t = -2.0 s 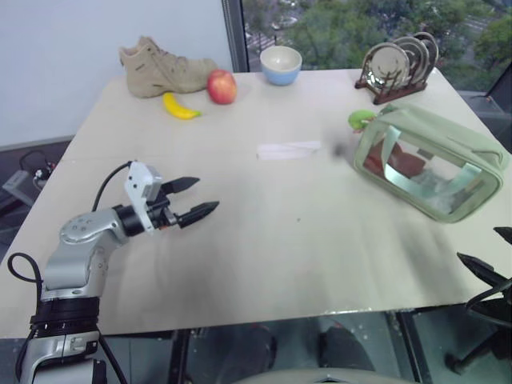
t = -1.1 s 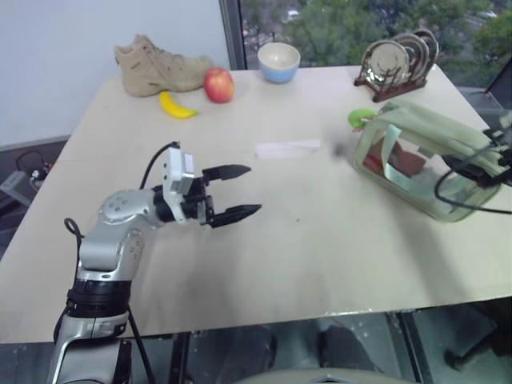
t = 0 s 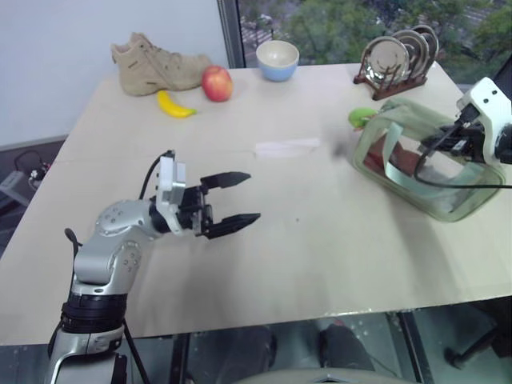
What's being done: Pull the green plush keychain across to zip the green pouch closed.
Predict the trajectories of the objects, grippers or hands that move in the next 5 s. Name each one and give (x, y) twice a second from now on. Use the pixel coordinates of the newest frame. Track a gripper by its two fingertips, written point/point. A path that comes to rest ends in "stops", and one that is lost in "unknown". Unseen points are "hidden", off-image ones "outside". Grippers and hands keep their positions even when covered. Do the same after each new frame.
green zip pouch with clear window: (430, 162) (394, 136) (300, 158) (297, 153) (291, 161) (290, 160) stops
green plush keychain: (362, 119) (332, 83) (220, 154) (220, 142) (214, 159) (214, 157) (211, 156) (209, 150) (210, 135) (247, 110) (212, 151)
left gripper: (251, 176)/(261, 214) (241, 166)/(254, 203) (200, 182)/(221, 208) (191, 189)/(214, 213) (212, 178)/(236, 200) (190, 171)/(213, 188) (196, 148)/(220, 166) (201, 145)/(214, 155) (202, 134)/(207, 138) (246, 105)/(244, 123) (192, 117)/(210, 135)
right gripper: (421, 142)/(433, 132) (390, 122)/(404, 111) (294, 148)/(299, 135) (286, 138)/(290, 127) (281, 153)/(284, 142) (280, 150)/(283, 139) (277, 151)/(281, 140) stops

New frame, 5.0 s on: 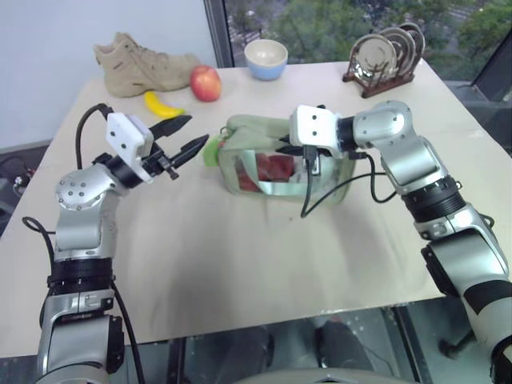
green plush keychain: (212, 151) (210, 150) (217, 140) (249, 109) (267, 122) (268, 122) (268, 122) (270, 120) stops
left gripper: (192, 117)/(210, 135) (202, 137)/(217, 157) (215, 140)/(218, 146) (238, 99)/(238, 113) (231, 104)/(242, 133) (207, 166)/(222, 183) (224, 158)/(235, 168) (230, 162)/(235, 165) stops
right gripper: (275, 150)/(279, 139) (274, 151)/(278, 140) (274, 153)/(277, 141) (273, 152)/(277, 141) (273, 151)/(277, 140) (276, 153)/(279, 142) (277, 153)/(281, 142) (285, 139)/(290, 118) (270, 128)/(276, 102) (273, 135)/(277, 109) (275, 129)/(278, 121)

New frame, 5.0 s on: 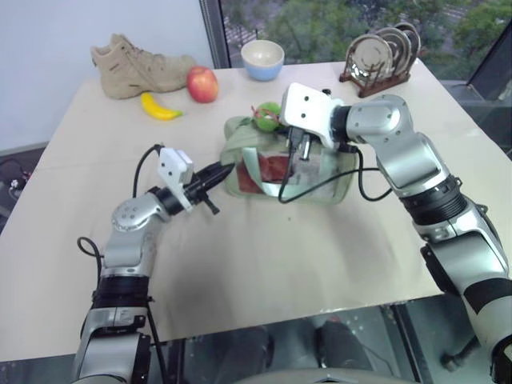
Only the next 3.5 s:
green zip pouch with clear window: (289, 160) (289, 161) (297, 162) (296, 158) (287, 149) (286, 149) (288, 152) (290, 155)
green plush keychain: (269, 117) (280, 113) (294, 113) (277, 77) (346, 76) (367, 103) (364, 138) (362, 170)
right gripper: (275, 129)/(278, 121) (294, 117)/(297, 108) (311, 115)/(314, 107) (289, 74)/(292, 63) (359, 76)/(365, 67) (377, 107)/(382, 100) (367, 145)/(372, 139) (362, 178)/(367, 173)

